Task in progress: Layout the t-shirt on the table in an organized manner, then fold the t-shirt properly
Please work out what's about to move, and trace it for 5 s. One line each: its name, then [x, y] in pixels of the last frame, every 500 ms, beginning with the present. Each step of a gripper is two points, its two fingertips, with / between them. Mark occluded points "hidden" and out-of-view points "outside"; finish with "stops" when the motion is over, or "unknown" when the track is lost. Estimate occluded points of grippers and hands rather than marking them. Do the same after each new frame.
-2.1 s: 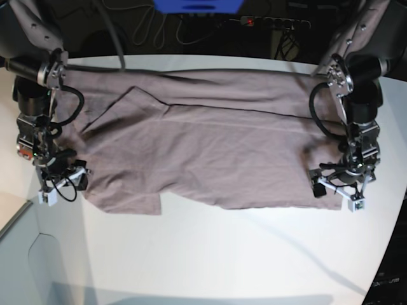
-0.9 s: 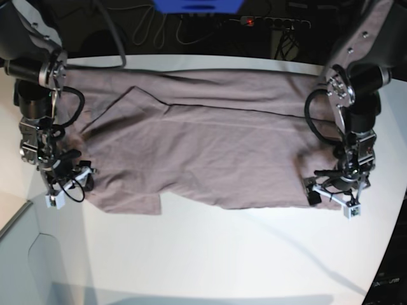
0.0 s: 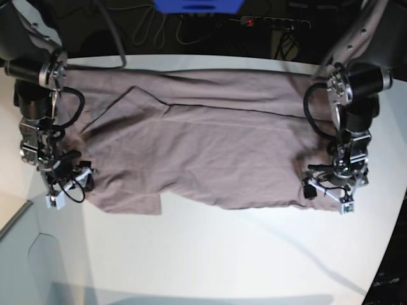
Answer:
mauve t-shirt: [201, 137] [201, 137] [205, 140] [205, 140] [205, 140] [204, 139] [203, 138] [202, 132] [203, 124] [201, 119] [201, 119]
robot's left gripper: [345, 187]/[312, 194] [350, 186]/[317, 192] [335, 189]/[329, 190] [334, 189]/[329, 190] [334, 189]/[329, 190] [334, 188]/[329, 189] [335, 184]/[333, 184] [337, 192]/[335, 192] [349, 164]/[348, 165] [355, 144]/[335, 151] [370, 165]/[349, 173]
robot's right gripper: [90, 187]/[76, 186] [91, 187]/[76, 186] [91, 187]/[76, 186] [103, 205]/[88, 203] [94, 202]/[79, 199] [104, 191]/[100, 191] [91, 186]/[89, 186] [74, 180]/[73, 180] [69, 155]/[68, 155] [74, 128]/[72, 128] [83, 123]/[73, 123]

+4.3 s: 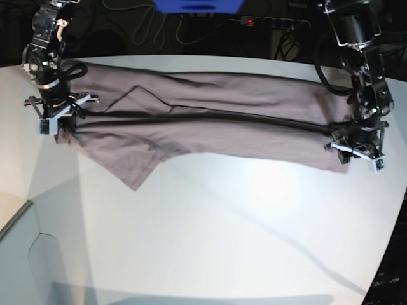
robot's left gripper: [353, 156]/[343, 160] [366, 152]/[344, 160] [372, 175]/[351, 183] [353, 167]/[335, 177] [347, 171]/[336, 175] [342, 172]/[341, 172] stops
robot's right gripper: [72, 132]/[71, 132] [76, 122]/[75, 122] [67, 131]/[46, 129] [62, 153]/[41, 151] [89, 180]/[68, 182] [122, 178]/[103, 182] [117, 178]/[110, 179] [116, 178]/[112, 178] [127, 178]/[112, 181] [134, 171]/[120, 174] [125, 174]/[124, 174]

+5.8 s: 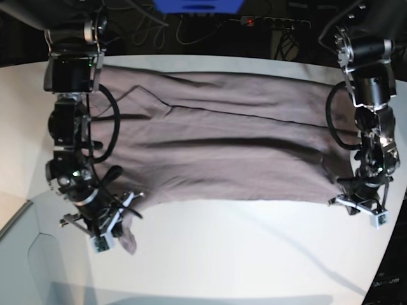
mauve t-shirt: [209, 139] [207, 130] [206, 121] [205, 115] [206, 118] [205, 117] [205, 116] [206, 111] [203, 107] stops
robot's left gripper: [352, 210]/[351, 210] [353, 214]/[352, 215] [358, 200]/[357, 200] [351, 164]/[350, 164] [361, 171]/[360, 172] [362, 207]/[361, 208] [360, 173]/[359, 173] [368, 141]/[367, 142] [371, 127]/[354, 138] [370, 127]/[352, 138] [373, 119]/[347, 134]
robot's right gripper: [120, 231]/[119, 231] [102, 213]/[101, 213] [94, 170]/[92, 170] [93, 132]/[91, 132] [107, 112]/[105, 112] [110, 123]/[109, 123] [112, 112]/[110, 112] [101, 105]/[99, 105] [91, 90]/[90, 90] [94, 77]/[93, 77] [78, 75]/[64, 73]

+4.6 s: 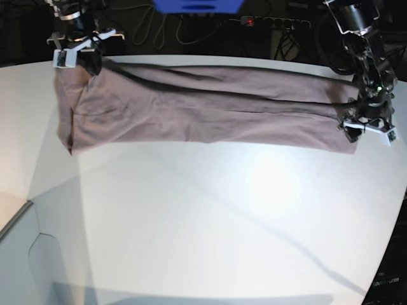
mauve t-shirt: [202, 106] [202, 106] [202, 106] [202, 106] [201, 107] [199, 113] [189, 116] [175, 115] stops
robot's left gripper: [370, 127]/[352, 139] [373, 118]/[347, 134] [371, 114]/[347, 131] [365, 116]/[341, 134] [348, 123]/[338, 129] [344, 150]/[342, 151] [257, 167]/[254, 167] [211, 142]/[207, 141] [212, 142]/[189, 137] [244, 148]/[217, 142] [195, 113]/[172, 100]
robot's right gripper: [96, 74]/[95, 74] [74, 76]/[60, 74] [97, 100]/[79, 98] [98, 110]/[81, 109] [97, 112]/[81, 111] [106, 116]/[88, 116] [106, 120]/[89, 120] [106, 120]/[89, 120] [106, 120]/[89, 120] [106, 121]/[89, 120] [98, 131]/[78, 131]

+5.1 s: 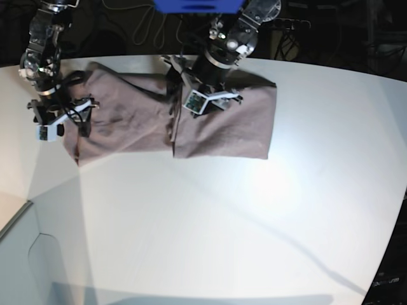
mauve t-shirt: [172, 116] [172, 116] [172, 116] [173, 116] [177, 123] [193, 126] [204, 126] [209, 124] [212, 124] [214, 122] [214, 120]
robot's left gripper: [195, 113]/[173, 101] [227, 137]/[201, 126] [298, 111]/[276, 114] [297, 119]/[276, 123] [286, 122]/[265, 126] [282, 122]/[260, 125] [282, 122]/[260, 124] [282, 122]/[260, 124] [311, 123]/[283, 126] [337, 113]/[310, 119] [336, 106]/[309, 112]
robot's right gripper: [88, 135]/[66, 133] [86, 130]/[66, 126] [98, 124]/[77, 123] [98, 124]/[95, 124] [116, 139]/[113, 140] [178, 135]/[175, 137] [214, 136]/[211, 139] [231, 136]/[229, 138] [236, 138]/[233, 140] [265, 118]/[254, 132] [213, 137]/[197, 150]

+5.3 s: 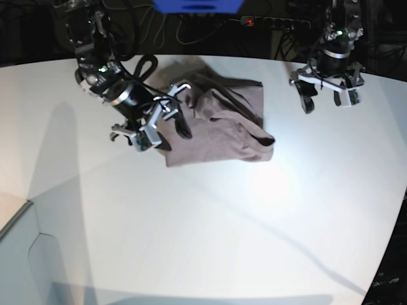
mauve t-shirt: [214, 119] [215, 119] [215, 119] [215, 119] [214, 119] [193, 131] [168, 140] [153, 126] stops
robot's left gripper: [335, 105]/[308, 111] [348, 106]/[321, 113] [318, 115]/[288, 122] [289, 114]/[259, 129] [257, 123]/[243, 127] [232, 157]/[228, 157] [175, 179]/[172, 175] [153, 160]/[152, 153] [134, 198]/[128, 176] [212, 218]/[195, 200] [311, 120]/[289, 112]
robot's right gripper: [189, 136]/[172, 146] [235, 88]/[221, 103] [184, 125]/[167, 136] [168, 121]/[151, 131] [134, 134]/[116, 141] [68, 139]/[51, 139] [26, 117]/[11, 112] [30, 99]/[16, 92] [34, 85]/[20, 79] [44, 56]/[30, 50] [68, 11]/[53, 8]

